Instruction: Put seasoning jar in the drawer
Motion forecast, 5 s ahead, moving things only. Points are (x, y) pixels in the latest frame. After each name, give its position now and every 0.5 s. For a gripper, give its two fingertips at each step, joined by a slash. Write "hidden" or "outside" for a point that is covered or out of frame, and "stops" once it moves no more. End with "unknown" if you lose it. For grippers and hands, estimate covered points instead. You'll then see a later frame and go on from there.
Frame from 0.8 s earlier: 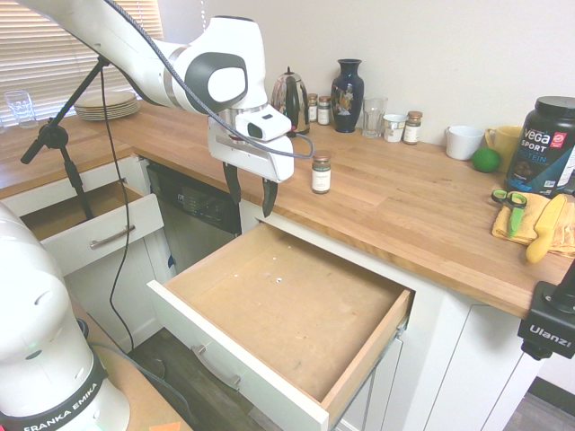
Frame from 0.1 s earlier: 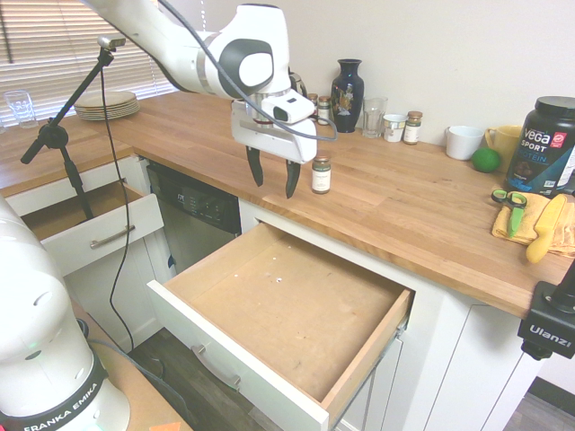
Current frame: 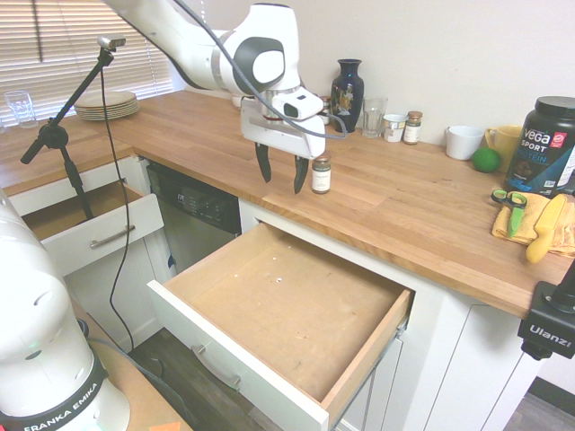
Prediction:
seasoning jar with white label: (321, 172) (321, 172) (321, 172) (321, 172) (321, 172) (320, 172) (319, 172) (319, 167) (316, 161) (302, 168) (282, 196)
gripper: (297, 192)/(269, 181) (325, 176)/(300, 167) (332, 177)/(307, 168) (334, 185)/(309, 176) (333, 186)/(309, 178) (329, 186)/(310, 180) (324, 185)/(313, 181) (325, 180)/(314, 176) (325, 171)/(314, 167) (311, 181)/(299, 176) (285, 212)/(272, 206)

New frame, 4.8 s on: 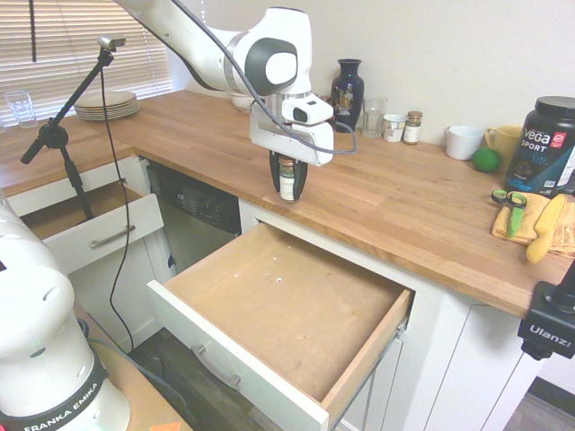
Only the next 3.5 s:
seasoning jar with white label: (288, 180) (273, 220) (258, 260) (257, 281) (266, 289) (278, 281) (282, 277) (282, 277)
gripper: (295, 196)/(283, 191) (274, 237)/(262, 230) (261, 275)/(249, 267) (261, 299)/(250, 291) (271, 302)/(260, 295) (284, 290)/(273, 283) (287, 289)/(274, 281) (293, 292)/(269, 278)

